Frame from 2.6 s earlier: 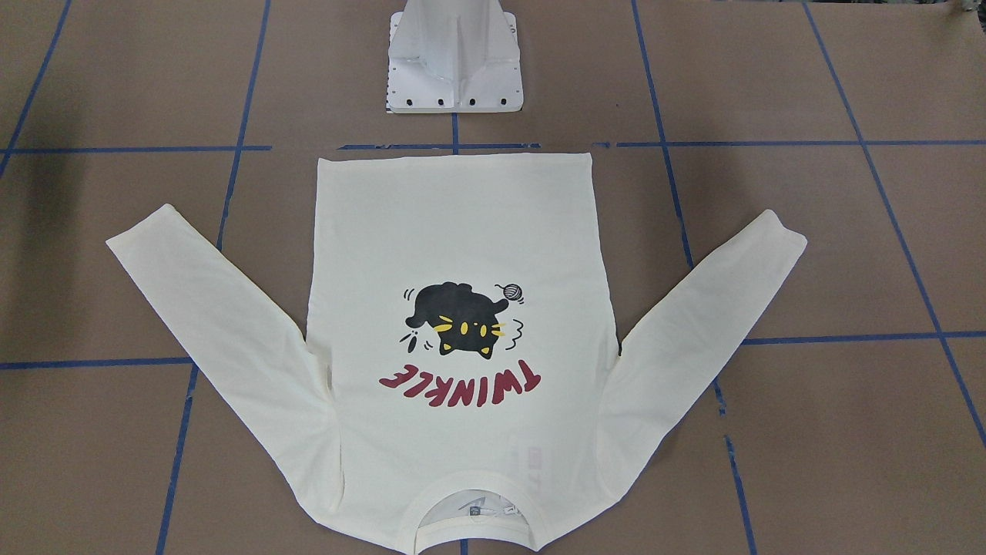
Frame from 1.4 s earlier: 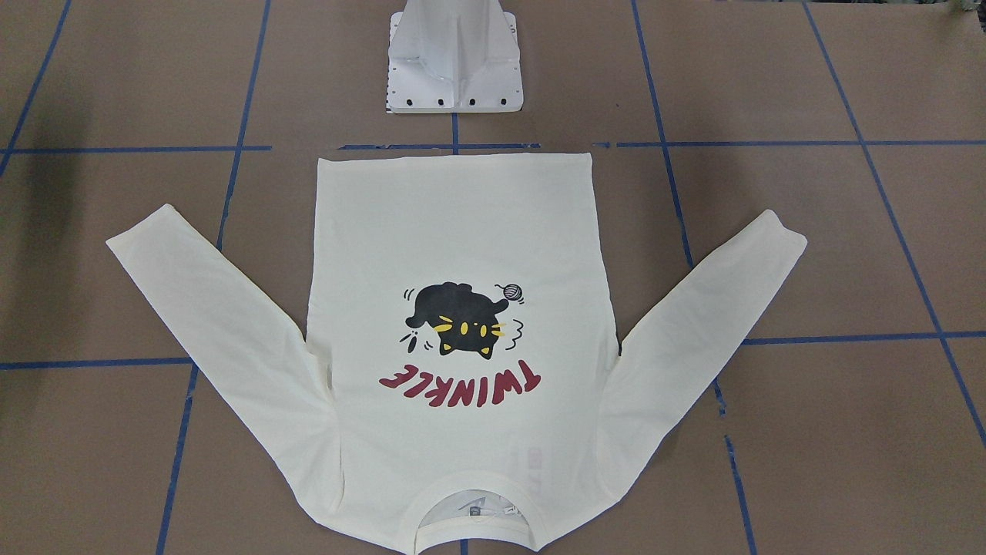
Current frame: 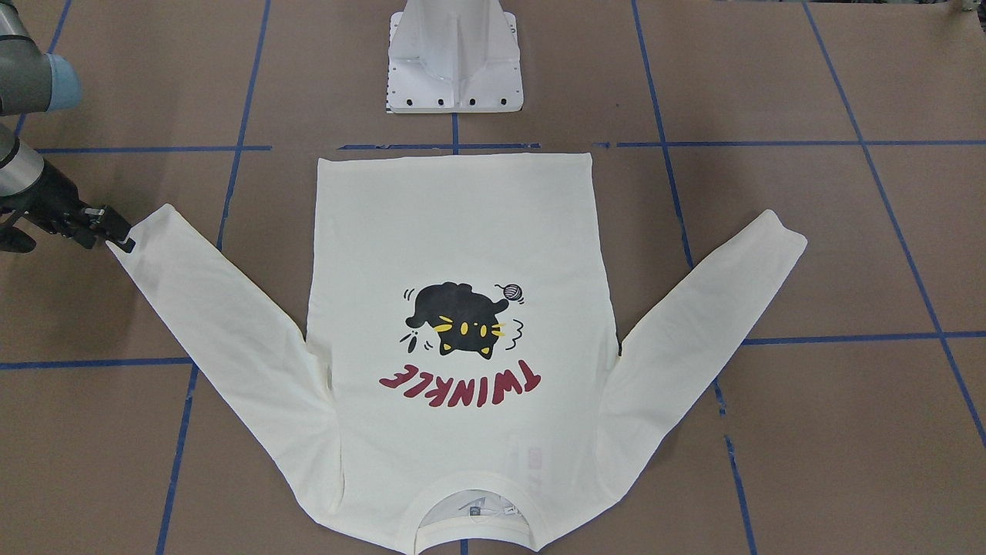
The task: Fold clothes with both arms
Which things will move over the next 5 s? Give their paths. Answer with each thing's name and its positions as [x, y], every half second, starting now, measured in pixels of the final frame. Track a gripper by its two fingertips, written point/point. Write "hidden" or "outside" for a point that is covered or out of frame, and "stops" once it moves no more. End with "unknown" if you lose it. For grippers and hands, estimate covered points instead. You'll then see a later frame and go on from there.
white long-sleeved shirt: [458, 351] [458, 351] [460, 352] [463, 353] [469, 353] [480, 353] [486, 353] stops
robot's left gripper: outside outside outside outside outside outside outside outside [956, 223]/[897, 208] [903, 218]/[852, 209] [844, 219]/[799, 215]
robot's right gripper: [132, 249]/[94, 245] [125, 247]/[96, 244] [122, 242]/[118, 242] [166, 231]/[166, 231] [296, 270]/[295, 270] [480, 303]/[479, 303] [586, 272]/[585, 272] [620, 263]/[609, 263] [649, 277]/[606, 276] [565, 313]/[508, 306] [437, 332]/[382, 325]

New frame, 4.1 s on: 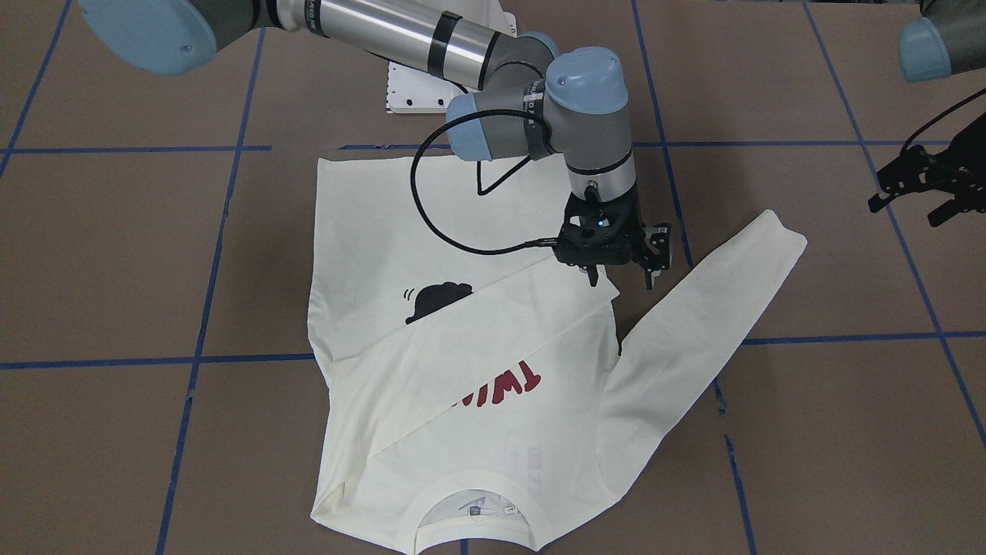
white long-sleeved shirt: [490, 351] [490, 351] [490, 351] [490, 351] [490, 351] [490, 351] [490, 351] [490, 351] [488, 351] [477, 351] [466, 351]
robot's left gripper: [927, 222]/[871, 209] [890, 219]/[841, 212] [834, 218]/[790, 214] [830, 228]/[786, 226] [827, 238]/[786, 237] [813, 238]/[778, 237] [804, 238]/[777, 237] [775, 239]/[773, 239] [702, 244]/[701, 244] [531, 274]/[529, 274] [366, 289]/[364, 289]
robot's right gripper: [644, 287]/[595, 285] [519, 319]/[463, 312] [422, 337]/[368, 331] [411, 339]/[357, 333] [414, 336]/[360, 330] [415, 333]/[362, 327] [413, 333]/[360, 327] [403, 328]/[350, 323] [320, 293]/[269, 292] [230, 266]/[180, 270] [219, 259]/[168, 265]

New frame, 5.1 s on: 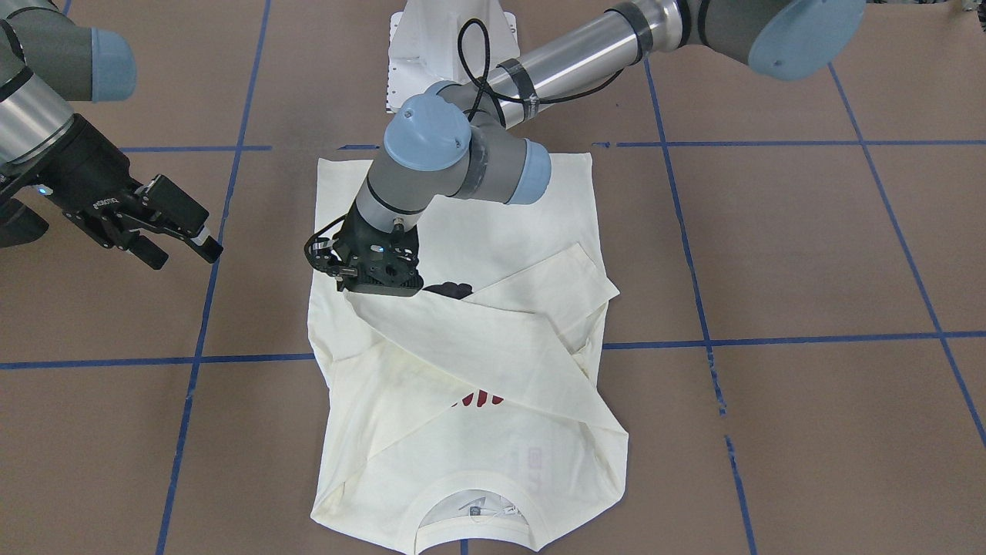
robot's left gripper: [345, 289]/[343, 289] [332, 283]/[317, 282] [475, 293]/[436, 291] [552, 281]/[516, 276] [556, 280]/[520, 274] [556, 280]/[520, 275] [555, 280]/[519, 275] [559, 274]/[520, 270] [600, 218]/[566, 223] [607, 173]/[576, 182] [601, 159]/[574, 170]
robot's right gripper: [218, 258]/[167, 264] [221, 263]/[170, 269] [283, 253]/[236, 251] [367, 191]/[325, 184] [354, 183]/[318, 174] [346, 177]/[310, 166] [337, 172]/[318, 165] [330, 160]/[329, 160] [337, 149]/[335, 148] stops

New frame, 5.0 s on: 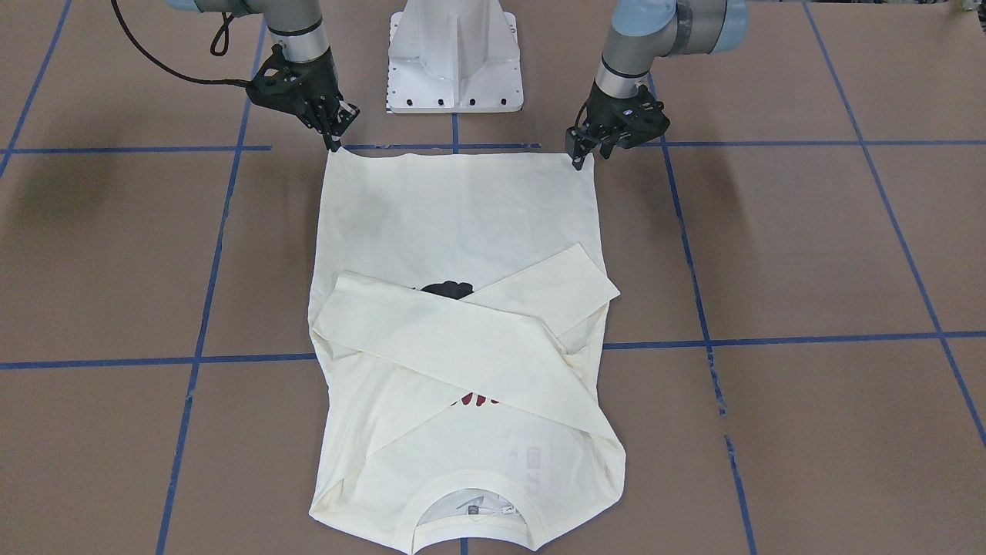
white long-sleeved shirt: [462, 350] [462, 348] [461, 331] [458, 289] [463, 318] [467, 340] [470, 350] stops
robot's left gripper: [601, 159]/[574, 170] [589, 163]/[583, 166] [575, 140]/[574, 140] [552, 87]/[551, 87] [558, 165]/[557, 165] [605, 283]/[604, 284] [634, 344]/[633, 345] [634, 359]/[632, 359] [650, 353]/[630, 356] [660, 323]/[635, 324] [653, 320]/[627, 320]
robot's right gripper: [335, 151]/[334, 151] [334, 151]/[333, 151] [331, 145]/[330, 145] [311, 95]/[310, 95] [328, 160]/[327, 160] [317, 287]/[315, 286] [320, 380]/[319, 380] [323, 407]/[322, 406] [331, 402]/[327, 400] [336, 351]/[308, 345] [311, 308]/[280, 299]

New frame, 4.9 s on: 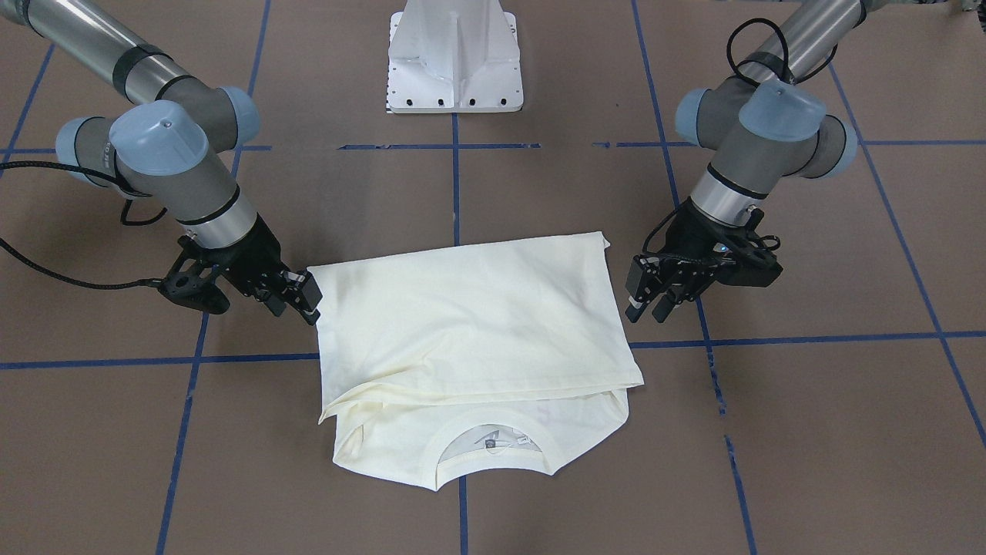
white long-sleeved shirt: [473, 356] [473, 356] [473, 356] [473, 356] [464, 341] [432, 289] [400, 237] [392, 222] stops
robot's left gripper: [655, 321]/[630, 320] [654, 318]/[629, 317] [657, 319]/[632, 318] [658, 319]/[633, 319] [658, 319]/[633, 318] [661, 322]/[636, 321] [672, 326]/[646, 326] [633, 280]/[608, 278] [567, 216]/[542, 219] [557, 213]/[533, 219] [555, 224]/[533, 230]
robot's right gripper: [315, 320]/[283, 312] [325, 278]/[296, 266] [338, 271]/[310, 260] [330, 281]/[308, 271] [319, 276]/[318, 276] [308, 210]/[306, 210] [332, 90]/[331, 90] [352, 68]/[335, 67] [322, 133]/[282, 128] [297, 170]/[257, 165] [302, 180]/[261, 174]

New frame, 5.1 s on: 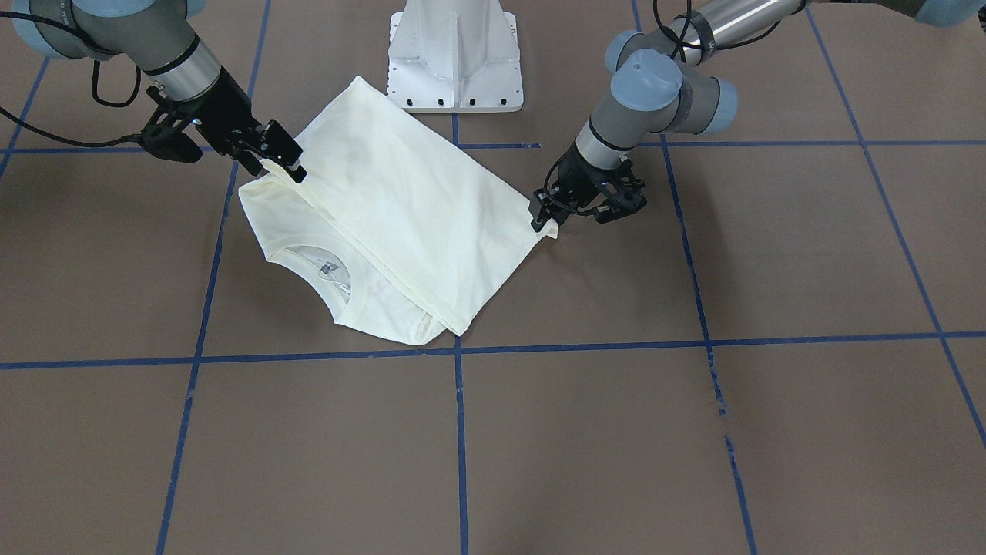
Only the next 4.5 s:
white long-sleeved shirt: [393, 220] [393, 220] [393, 220] [420, 256] [447, 292] [470, 322] stops
robot's left gripper: [555, 224]/[534, 231] [559, 224]/[538, 231] [548, 228]/[546, 228] [576, 254]/[573, 255] [592, 362]/[589, 363] [581, 436]/[577, 437] [614, 400]/[587, 399] stops
robot's right gripper: [303, 182]/[263, 175] [308, 183]/[267, 177] [308, 184]/[267, 177] [319, 196]/[279, 189] [337, 199]/[296, 194] [364, 194]/[322, 191] [415, 198]/[376, 193] [443, 192]/[405, 184] [453, 198]/[417, 190] [444, 201]/[413, 192]

